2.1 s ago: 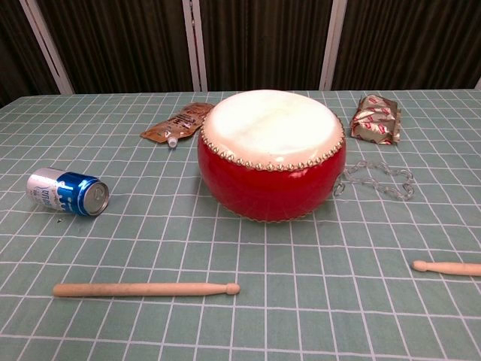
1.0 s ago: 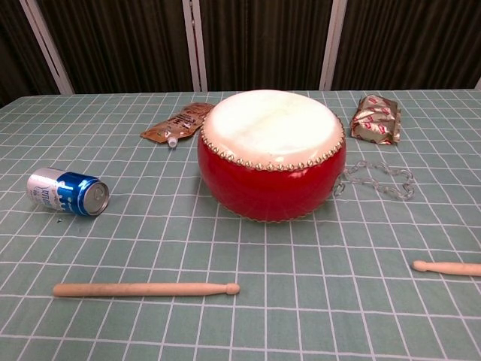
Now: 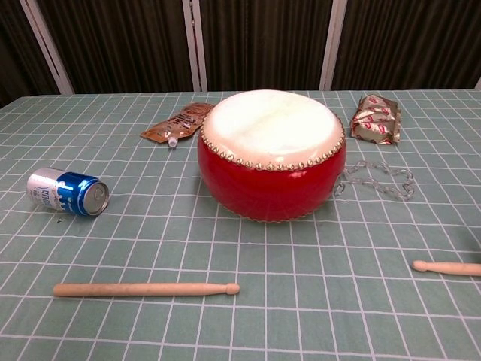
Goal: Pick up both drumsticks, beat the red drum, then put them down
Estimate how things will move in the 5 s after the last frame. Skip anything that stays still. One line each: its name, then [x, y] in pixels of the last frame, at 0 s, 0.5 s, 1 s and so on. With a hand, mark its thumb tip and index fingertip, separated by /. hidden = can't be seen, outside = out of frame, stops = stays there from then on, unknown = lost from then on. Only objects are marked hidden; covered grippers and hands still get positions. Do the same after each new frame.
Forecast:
wooden drumstick: [449, 268] [449, 268] [449, 268] [449, 268] [449, 267] [442, 250] [438, 200] [447, 151] [450, 143] stops
left robot hand: outside outside outside outside outside outside outside outside outside [54, 275]/[65, 254] [79, 283]/[88, 262]

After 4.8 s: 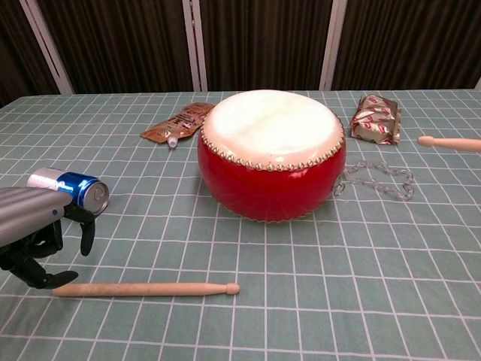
wooden drumstick: [147, 290] [147, 290] [147, 290] [149, 274] [128, 159] [149, 66] [179, 45] [188, 32] [183, 16] [165, 17] [170, 23]
wooden drumstick: [452, 144] [452, 145] [452, 146] [452, 147] [449, 140] [437, 119] [420, 95] [395, 68] [368, 47] [367, 85] [388, 63]
left robot hand: [76, 275]/[85, 253] [84, 296]/[92, 275] [87, 299]/[89, 285] [92, 278]/[92, 265] [63, 176]/[64, 162] [84, 91]/[83, 73] [118, 62]/[119, 44] [127, 51]/[127, 33] [124, 36]/[124, 18] [109, 37]/[107, 19] [112, 41]/[111, 23]
right robot hand: outside outside outside outside outside outside outside [439, 61]/[442, 47] [416, 55]/[420, 41] [409, 92]/[409, 79] [433, 70]/[437, 56]

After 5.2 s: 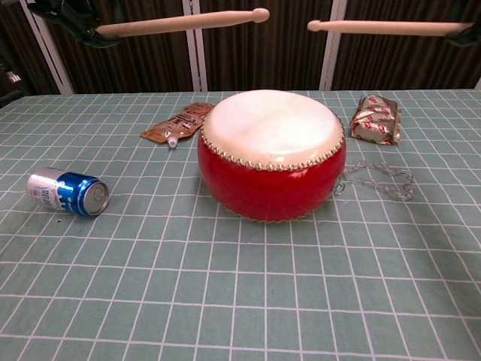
wooden drumstick: [179, 23] [228, 33] [200, 111] [196, 114] hidden hidden [128, 5] [153, 4] [234, 10] [168, 119] [176, 94]
wooden drumstick: [397, 29] [422, 20] [430, 26] [436, 22] [448, 17] [365, 88] [382, 114] [406, 55] [422, 44] [428, 59] [430, 62]
left robot hand: [120, 40]/[119, 23] [168, 48]/[168, 31] [144, 113]/[148, 100] [140, 92]/[144, 83] [129, 2]/[129, 0] [104, 5]/[104, 0] [107, 24]/[105, 6] [136, 17]/[134, 3] [172, 31]/[171, 13] [115, 127]/[123, 114] [119, 100]/[124, 85]
right robot hand: [446, 37]/[453, 22] outside outside outside outside [413, 88]/[413, 74] [425, 114]/[421, 102] [457, 56]/[459, 41] outside outside outside

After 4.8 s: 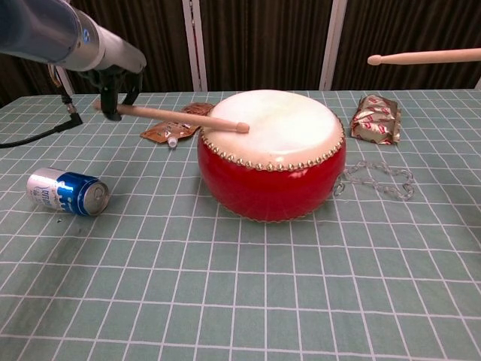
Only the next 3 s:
wooden drumstick: [171, 117] [183, 59] [129, 129] [137, 200] [156, 229] [170, 259] [171, 258]
wooden drumstick: [428, 57] [432, 69] [443, 159] [450, 213] [450, 256] [451, 262] [456, 296]
left robot hand: [118, 118]/[125, 106] [121, 72]/[123, 54] [67, 146]/[69, 129] [77, 211]/[80, 196] [97, 237]/[98, 223] [108, 259]/[121, 229] [98, 268]/[135, 207]

